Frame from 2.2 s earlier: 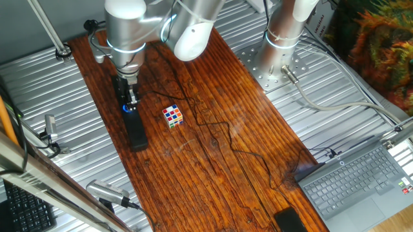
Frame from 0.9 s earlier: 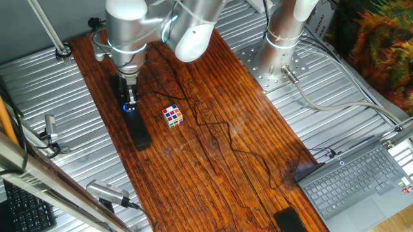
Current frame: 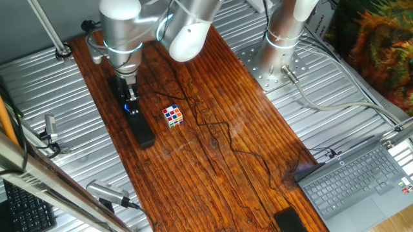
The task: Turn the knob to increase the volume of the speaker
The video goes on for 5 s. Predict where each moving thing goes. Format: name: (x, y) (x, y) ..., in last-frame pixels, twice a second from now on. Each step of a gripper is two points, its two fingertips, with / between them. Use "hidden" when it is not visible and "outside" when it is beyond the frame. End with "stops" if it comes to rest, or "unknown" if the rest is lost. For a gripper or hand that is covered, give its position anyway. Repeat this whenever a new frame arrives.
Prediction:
gripper: (132, 111)/(128, 100) (135, 112)/(124, 97) (137, 109)/(121, 101) (138, 106)/(121, 106) (138, 103)/(122, 108) stops

